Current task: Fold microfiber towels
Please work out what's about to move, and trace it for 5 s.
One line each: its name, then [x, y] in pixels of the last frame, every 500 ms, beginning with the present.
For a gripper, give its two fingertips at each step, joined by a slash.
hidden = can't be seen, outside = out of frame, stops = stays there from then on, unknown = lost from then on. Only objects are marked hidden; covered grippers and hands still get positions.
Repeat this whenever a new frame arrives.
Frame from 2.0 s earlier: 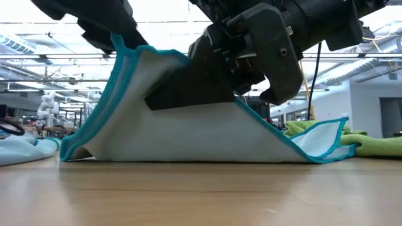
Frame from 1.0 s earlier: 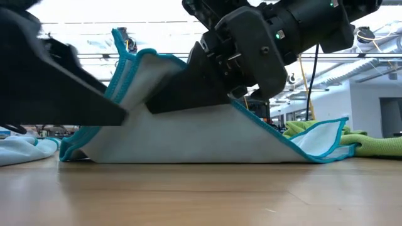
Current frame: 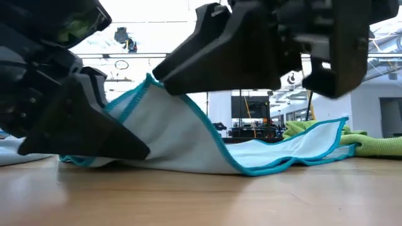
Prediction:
light blue towel with teal trim: [192, 137] [193, 138] [194, 139] [195, 142] [195, 144] [195, 145] [196, 146] [201, 141] [210, 132] [231, 128] [238, 124]
robot's left gripper: [150, 153]/[150, 155] [151, 164]/[150, 165] [150, 166]/[149, 167] [149, 171]/[149, 172] [151, 172]/[150, 173] [151, 172]/[150, 173] [152, 171]/[151, 172] [157, 161]/[157, 163] [138, 142]/[128, 161] [101, 152]/[81, 181] [91, 164]/[83, 177]
robot's right gripper: [166, 90]/[159, 79] [171, 97]/[161, 84] [166, 96]/[155, 91] [153, 102]/[147, 96] [150, 93]/[143, 89] [152, 108]/[141, 105] [150, 115]/[141, 114] [148, 115]/[147, 115] [197, 92]/[196, 92] [249, 69]/[248, 70] [257, 77]/[256, 77]

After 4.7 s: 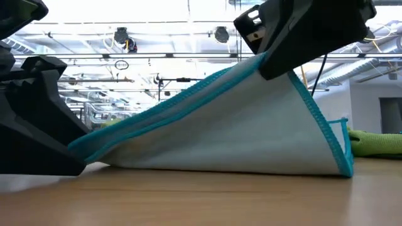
light blue towel with teal trim: [239, 127] [237, 122] [235, 118] [233, 114] [232, 112] [232, 110] [233, 108] [202, 79] [167, 50] [168, 56] [178, 70]
robot's left gripper: [97, 157]/[82, 179] [93, 162]/[84, 178] [120, 146]/[113, 172] [117, 141]/[113, 155] [113, 123]/[112, 126] [108, 111]/[105, 121] [114, 96]/[113, 96] outside outside outside [150, 35]/[150, 35]
robot's right gripper: [260, 76]/[259, 76] [241, 66]/[241, 66] [239, 49]/[239, 49] [244, 45]/[243, 45] [249, 43]/[249, 43] [253, 48]/[252, 48] [253, 48]/[252, 48] outside outside outside [236, 52]/[236, 51]

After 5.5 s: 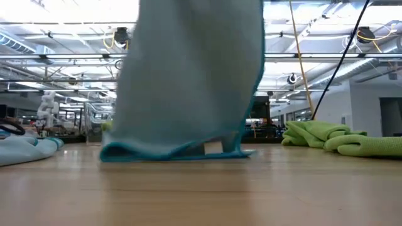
light blue towel with teal trim: [187, 85] [217, 122] [212, 119] [214, 119] [216, 127] [218, 132] [217, 127] [215, 121] [213, 118] [212, 122] [215, 124]
robot's left gripper: outside [148, 2]/[148, 2] [159, 55]/[159, 55] [143, 64]/[143, 64] [137, 91]/[137, 91] [132, 123]/[132, 123] [137, 125]/[137, 125] [157, 54]/[158, 54] [158, 74]/[158, 74] [154, 77]/[154, 77] [161, 78]/[161, 78]
robot's right gripper: outside outside [254, 61]/[254, 61] [274, 51]/[274, 51] [283, 81]/[282, 81] [292, 87]/[291, 88] [285, 103]/[283, 106] [261, 47]/[260, 48] [266, 68]/[266, 69] [253, 69]/[252, 69] [257, 62]/[257, 62]

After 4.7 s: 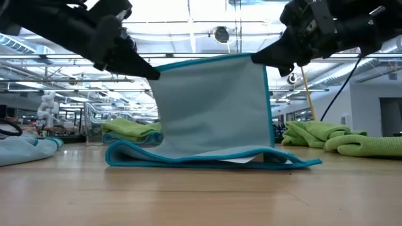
light blue towel with teal trim: [212, 124] [214, 126] [212, 131] [211, 135] [211, 136] [212, 137] [212, 142] [213, 147] [213, 153] [215, 156] [215, 156]
robot's left gripper: [159, 77]/[159, 77] [157, 86]/[157, 86] [146, 101]/[146, 101] [137, 103]/[137, 103] [140, 119]/[140, 119] [137, 122]/[136, 122] [127, 127]/[120, 124] [143, 93]/[136, 85] [133, 156]/[131, 155] [152, 87]/[149, 82] [158, 102]/[150, 102]
robot's right gripper: [251, 60]/[251, 60] [261, 66]/[260, 67] [263, 86]/[263, 86] [269, 100]/[269, 100] [282, 100]/[281, 101] [283, 102]/[281, 103] [293, 96]/[280, 108] [276, 93]/[268, 104] [257, 135]/[255, 137] [268, 129]/[267, 129] [316, 103]/[313, 105]

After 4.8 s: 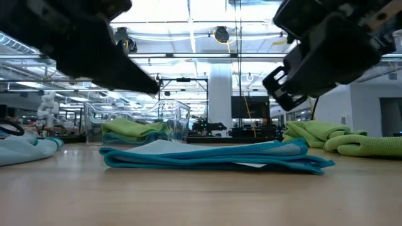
light blue towel with teal trim: [215, 156] [215, 156] [212, 156] [208, 155] [204, 155] [201, 154] [201, 154] [201, 154] [203, 154] [204, 148] [204, 141]
robot's left gripper: [159, 91]/[156, 89] [140, 128]/[122, 144] [129, 150]/[117, 160] [118, 149]/[114, 156] [121, 123]/[117, 128] [186, 104]/[178, 122] [218, 140]/[210, 164] [219, 152]/[207, 174] [222, 171]/[222, 172] [231, 136]/[231, 136] [230, 118]/[230, 119]
robot's right gripper: [290, 89]/[289, 89] [332, 117]/[328, 118] [328, 110]/[324, 112] [325, 111]/[321, 112] [286, 108]/[285, 108] [292, 115]/[290, 115] [302, 126]/[300, 126] [300, 124]/[299, 124] [299, 123]/[298, 123] [302, 119]/[285, 116] [282, 157]/[255, 138]

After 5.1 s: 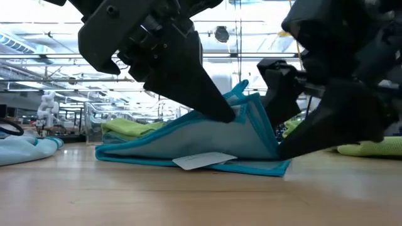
light blue towel with teal trim: [204, 139] [198, 139] [198, 138] [195, 131] [195, 127] [195, 126] [182, 119] [170, 111] [168, 109] [167, 91] [204, 55]
robot's left gripper: [231, 118]/[231, 118] [231, 118]/[231, 118] [222, 107]/[221, 111] [209, 100]/[216, 123] [204, 90]/[216, 112] [206, 105]/[209, 111] [196, 95]/[196, 95] [170, 85]/[170, 86] [171, 82]/[171, 82] [175, 58]/[175, 59] [214, 2]/[214, 2]
robot's right gripper: [277, 157]/[252, 139] [262, 180]/[248, 168] [236, 150]/[235, 150] [214, 117]/[214, 117] [213, 112]/[213, 113] [214, 112]/[214, 113] [259, 108]/[245, 110] [322, 145]/[287, 125] [297, 165]/[274, 144] [278, 101]/[276, 101] outside/[259, 0]

